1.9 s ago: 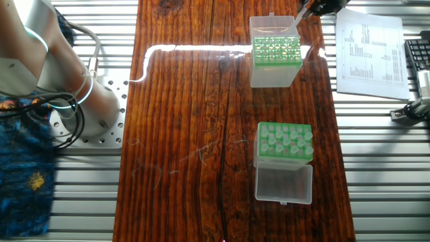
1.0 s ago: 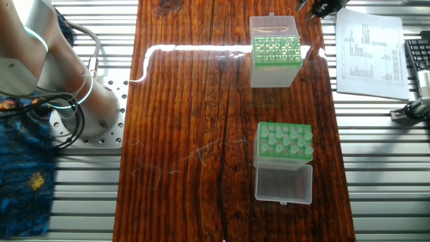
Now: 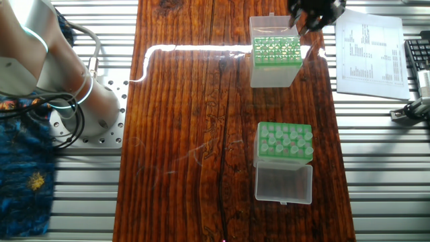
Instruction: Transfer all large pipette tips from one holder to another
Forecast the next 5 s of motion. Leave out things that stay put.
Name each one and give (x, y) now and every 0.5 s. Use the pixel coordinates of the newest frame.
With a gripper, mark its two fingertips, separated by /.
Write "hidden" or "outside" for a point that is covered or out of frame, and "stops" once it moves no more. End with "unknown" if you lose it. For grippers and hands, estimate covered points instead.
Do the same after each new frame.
gripper: (290, 31)/(296, 36) (280, 46)/(287, 51) (270, 58)/(276, 63) (262, 66)/(267, 72) (262, 66)/(267, 73) (263, 66)/(265, 73) (262, 67)/(263, 75) (262, 82)/(264, 89) (265, 92)/(267, 99) (266, 112)/(268, 119) (267, 124)/(267, 124)

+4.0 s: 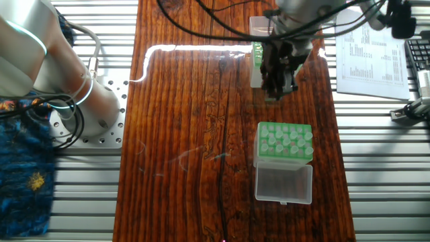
gripper: (265, 92)/(267, 99) (266, 112)/(268, 119) (267, 124)/(267, 124) (265, 123)/(266, 130) (262, 126)/(263, 133) (262, 127)/(263, 135) stops

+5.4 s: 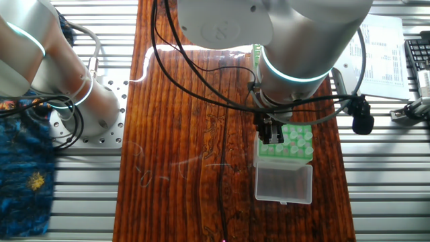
gripper: (261, 131)/(262, 135) (261, 132)/(262, 135) (261, 130)/(263, 138) (262, 132)/(262, 136) (261, 129)/(262, 133) (260, 130)/(261, 133) (264, 128)/(265, 131) (264, 126)/(265, 129) (266, 124)/(267, 127) (268, 120)/(269, 124) (268, 117)/(269, 120)

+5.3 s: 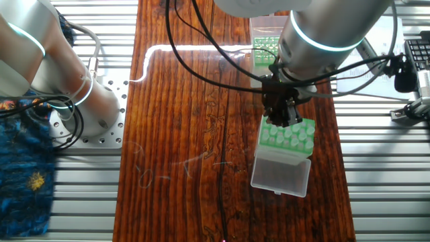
translucent large pipette tip: hidden hidden (266, 122) (267, 120) (267, 118) (267, 117) (267, 117) (267, 116) (266, 115) (265, 113) (264, 110)
green tip holder box with open clear lid: (284, 155) (283, 154) (282, 153) (282, 153) (282, 152) (282, 151) (283, 150) (283, 149) (283, 149) (282, 147) (282, 145)
gripper: (267, 116)/(269, 120) (267, 115)/(269, 119) (268, 113)/(270, 116) (271, 110)/(273, 113) (271, 109)/(273, 112) (270, 109)/(272, 112) (271, 109)/(273, 112) (271, 109)/(274, 112) (270, 107)/(272, 110) (268, 105)/(271, 108) (267, 102)/(270, 105)

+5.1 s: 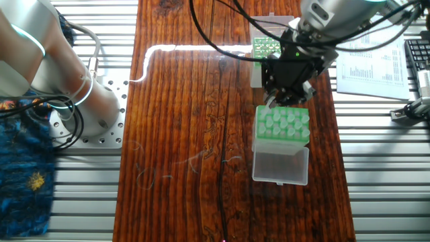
translucent large pipette tip: (264, 110) (266, 107) (267, 99) (269, 96) (273, 91) (277, 81) (277, 68) (277, 51) (274, 48) (275, 51) (278, 51)
gripper: (267, 101)/(270, 104) (269, 96)/(272, 99) (267, 92)/(270, 95) (271, 89)/(274, 92) (273, 83)/(277, 86) (279, 68)/(282, 71) (280, 49)/(283, 53) (281, 30)/(283, 34) (279, 31)/(281, 34) (275, 35)/(278, 38) (277, 35)/(280, 37)

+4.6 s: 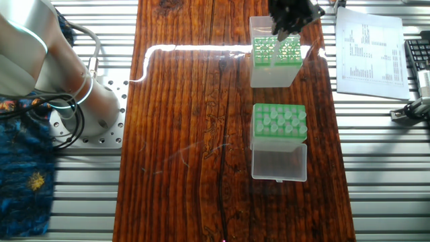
translucent large pipette tip: (275, 52) (278, 50) (275, 22) (273, 18) (272, 14) (272, 15) (273, 17) (274, 19) (273, 19) stops
gripper: (277, 34)/(280, 37) (275, 33)/(278, 35) (270, 6)/(272, 9) outside outside outside (271, 0)/(273, 3) (270, 2)/(272, 5) (270, 3)/(272, 5) stops

